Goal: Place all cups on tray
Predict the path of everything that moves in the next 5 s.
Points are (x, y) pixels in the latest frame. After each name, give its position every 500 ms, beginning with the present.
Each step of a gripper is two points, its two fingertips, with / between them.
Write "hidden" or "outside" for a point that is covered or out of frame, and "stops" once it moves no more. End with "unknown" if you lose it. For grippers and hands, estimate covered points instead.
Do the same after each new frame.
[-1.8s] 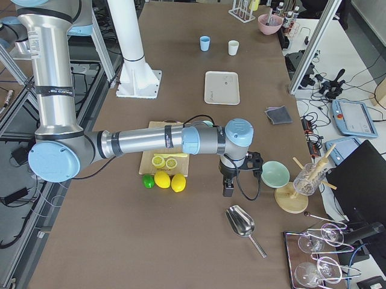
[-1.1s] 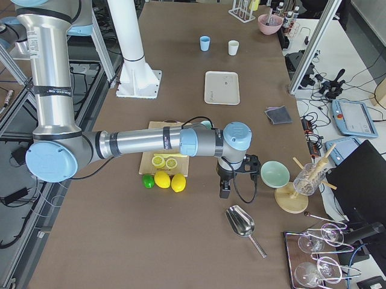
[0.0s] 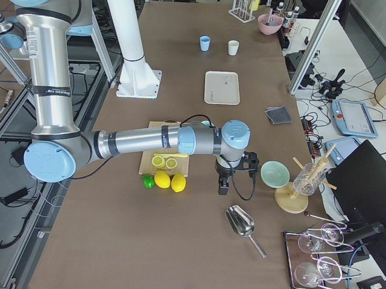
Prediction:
robot's left gripper: outside/(218, 0) outside (218, 1)/(219, 5) (210, 12)/(212, 16) (204, 23)/(206, 27) (205, 29)/(206, 34) (205, 33)/(206, 38) (204, 34)/(205, 40) (203, 36)/(203, 41) (202, 40)/(202, 40) (203, 41)/(203, 41)

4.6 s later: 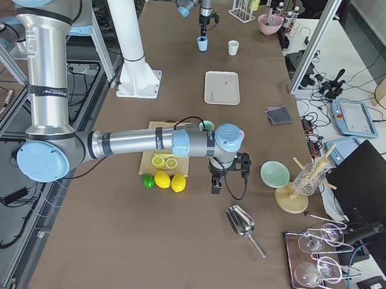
blue cup: (203, 44) (207, 47) (211, 52) (215, 60) (215, 68) (216, 72) stops
robot's left gripper: (201, 40)/(201, 40) (204, 41)/(204, 41) (209, 48)/(210, 48) (212, 56)/(212, 56) (212, 64)/(213, 65) (214, 67)/(214, 68) (214, 63)/(217, 67) (217, 51)/(222, 56) (217, 44)/(221, 50) stops
robot's right gripper: (214, 170)/(214, 190) (215, 168)/(215, 188) (221, 155)/(221, 174) (229, 137)/(228, 153) (229, 129)/(229, 144) (232, 126)/(231, 140) (231, 121)/(230, 134) (222, 122)/(221, 136) (212, 124)/(210, 139) (208, 124)/(205, 137) (205, 125)/(203, 138)

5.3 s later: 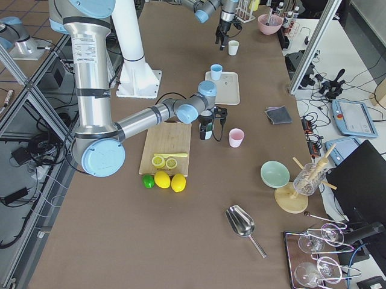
green cup: (206, 130) (208, 124) (209, 118) (212, 102) (213, 93) stops
robot's left gripper: (216, 44)/(220, 50) (216, 44)/(221, 49) (216, 41)/(220, 47) (217, 34)/(219, 39) (217, 27)/(217, 32) (217, 25)/(218, 30) (218, 23)/(219, 28) (223, 19)/(223, 24) (228, 23)/(227, 29) (231, 28)/(230, 34) (230, 35)/(229, 41)
robot's right gripper: (205, 126)/(203, 139) (204, 130)/(203, 133) (207, 120)/(207, 120) (211, 104)/(211, 104) (213, 94)/(213, 95) (211, 93)/(210, 93) (210, 89)/(208, 95) (218, 81)/(213, 93) (226, 86)/(222, 99) (225, 92)/(222, 105) (226, 94)/(223, 108)

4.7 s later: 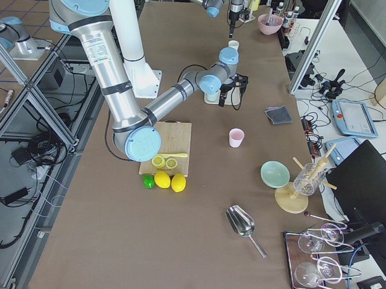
cream cup: (233, 48) (233, 48) (233, 48) (233, 48) (232, 48) (232, 52) (233, 56) (232, 60) (228, 68) (228, 71) (229, 71)
robot's left gripper: (231, 32)/(230, 37) (230, 36)/(229, 42) (232, 38)/(231, 43) (231, 42)/(231, 44) (231, 43)/(231, 44) (231, 42)/(231, 42) (233, 47)/(233, 47) (230, 57)/(230, 57) (225, 65)/(226, 65) stops
robot's right gripper: (225, 92)/(222, 106) (227, 95)/(225, 109) (228, 98)/(226, 111) (228, 99)/(226, 113) (229, 100)/(228, 114) (231, 99)/(229, 114) (233, 105)/(233, 119) (238, 115)/(240, 129) (240, 120)/(242, 135) stops

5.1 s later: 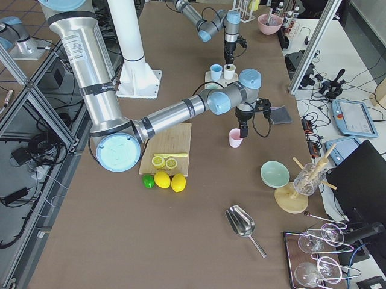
pink cup: (236, 138) (236, 138) (236, 138) (236, 138) (236, 138) (236, 138) (236, 138) (236, 138) (237, 133) (238, 128) (237, 116)
robot's left gripper: (227, 66)/(227, 68) (230, 56)/(234, 61) (235, 45)/(239, 50) (237, 39)/(240, 44) (237, 38)/(240, 44) (236, 39)/(239, 44) (236, 39)/(239, 44) (236, 39)/(239, 44) (236, 39)/(239, 44) (237, 38)/(240, 43) (238, 35)/(240, 40)
robot's right gripper: (240, 122)/(242, 137) (244, 127)/(246, 142) (248, 133)/(250, 149) (244, 131)/(246, 146) (239, 130)/(241, 144) (238, 132)/(240, 146) (236, 135)/(238, 149) (235, 137)/(237, 150) (236, 140)/(237, 143) (238, 135)/(238, 135) (239, 119)/(239, 119)

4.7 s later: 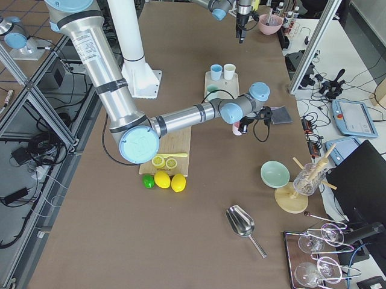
pink cup: (239, 126) (235, 110) (232, 94) (226, 92) (226, 91) (226, 91) hidden hidden hidden (226, 91) (226, 91)
robot's left gripper: (237, 37)/(240, 42) (237, 32)/(240, 37) (237, 30)/(239, 35) (237, 30)/(239, 35) (236, 30)/(238, 35) (236, 30)/(238, 35) (236, 26)/(238, 31) (234, 16)/(235, 21) (236, 14)/(236, 20) (233, 6)/(231, 11) outside/(224, 2)
robot's right gripper: (239, 129)/(239, 130) (238, 111)/(238, 111) (231, 96)/(231, 96) (226, 94)/(226, 95) (226, 93)/(226, 93) (227, 88)/(228, 95) (234, 91)/(234, 104) (231, 115)/(231, 130) (227, 125)/(227, 141) (212, 150)/(217, 167) (197, 171)/(200, 190)

